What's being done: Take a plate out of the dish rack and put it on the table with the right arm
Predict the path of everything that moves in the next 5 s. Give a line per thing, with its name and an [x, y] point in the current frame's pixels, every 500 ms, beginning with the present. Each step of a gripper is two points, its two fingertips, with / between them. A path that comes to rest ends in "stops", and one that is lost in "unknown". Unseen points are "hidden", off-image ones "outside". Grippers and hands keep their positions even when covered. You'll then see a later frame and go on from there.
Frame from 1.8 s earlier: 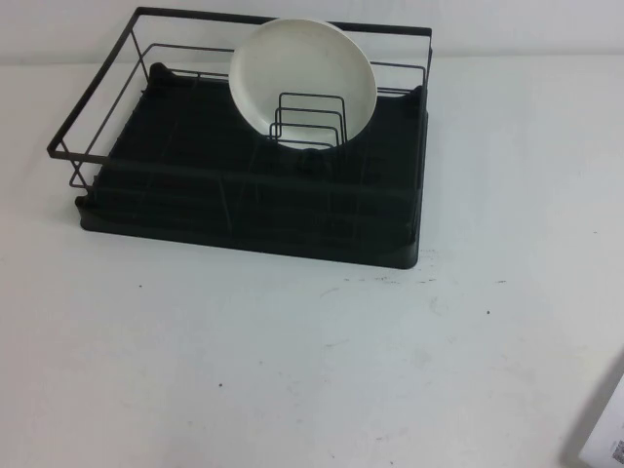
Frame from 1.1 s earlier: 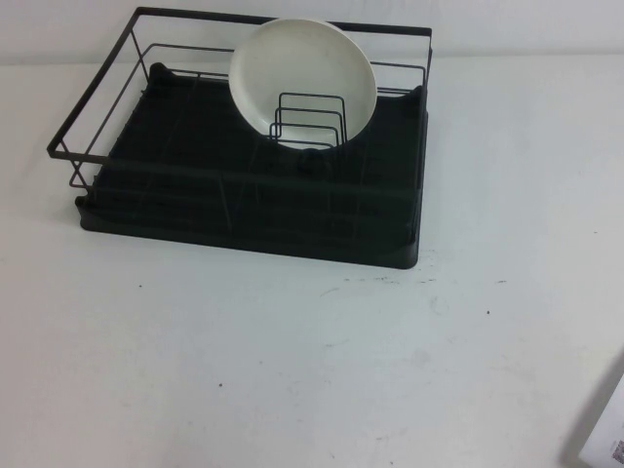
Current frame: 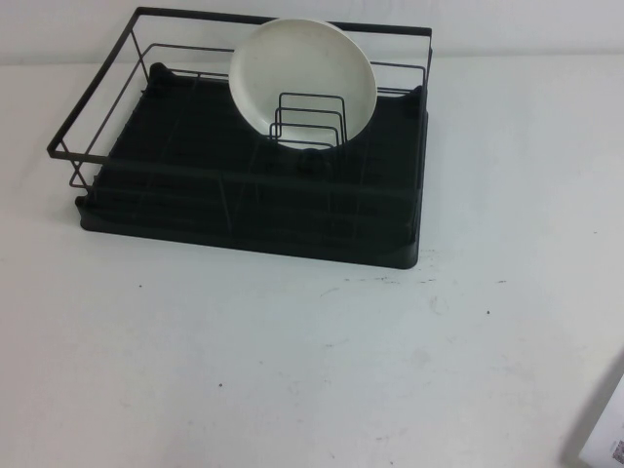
white round plate: [303, 84] [303, 84] [303, 84] [303, 84] [303, 84] [303, 84] [303, 84] [303, 89] [304, 101] [304, 98] [304, 96]
right gripper: outside outside outside [603, 176]/[606, 157] [528, 121]/[529, 102] [431, 60]/[429, 43] [395, 55]/[392, 38] [380, 69]/[372, 48] [354, 95]/[334, 61] [351, 98]/[339, 65] [348, 100]/[341, 67]

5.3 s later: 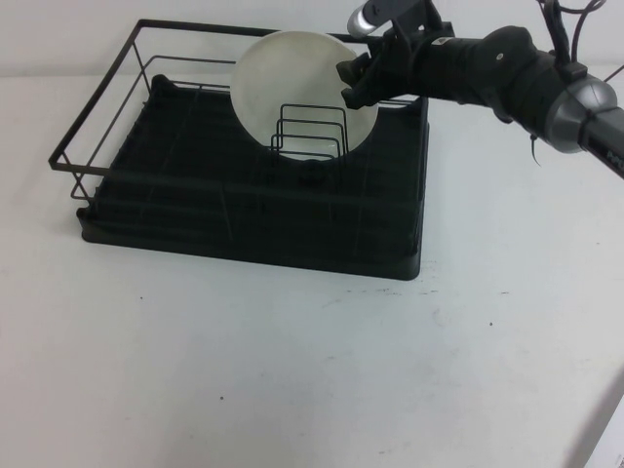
white round plate: [304, 96] [304, 96] [304, 94] [304, 92] [303, 78] [307, 52] [321, 31] [314, 174] [297, 282] [299, 323] [299, 322]
right gripper: [346, 100]/[339, 67] [347, 107]/[342, 75] [347, 113]/[343, 81] [345, 117]/[346, 84] [347, 105]/[351, 67] [364, 65]/[368, 33] [398, 12]/[406, 5] [398, 161]/[411, 128] [371, 284]/[375, 239] [363, 325]/[358, 280] [373, 307]/[374, 271]

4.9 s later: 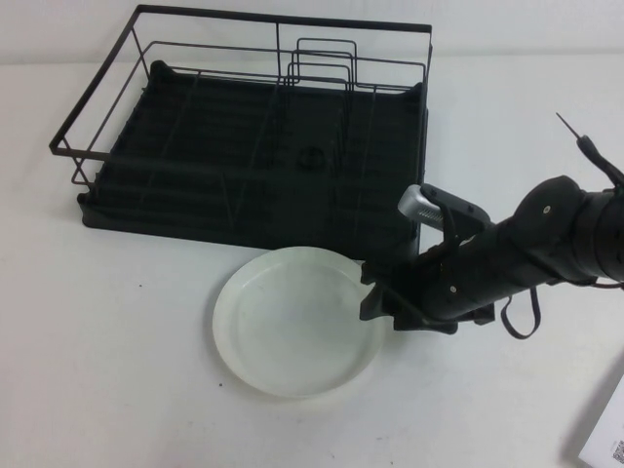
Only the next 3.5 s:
right gripper: [363, 313]/[364, 275] [413, 283]/[414, 255] [548, 330]/[543, 310] [605, 383]/[597, 365] outside outside outside outside

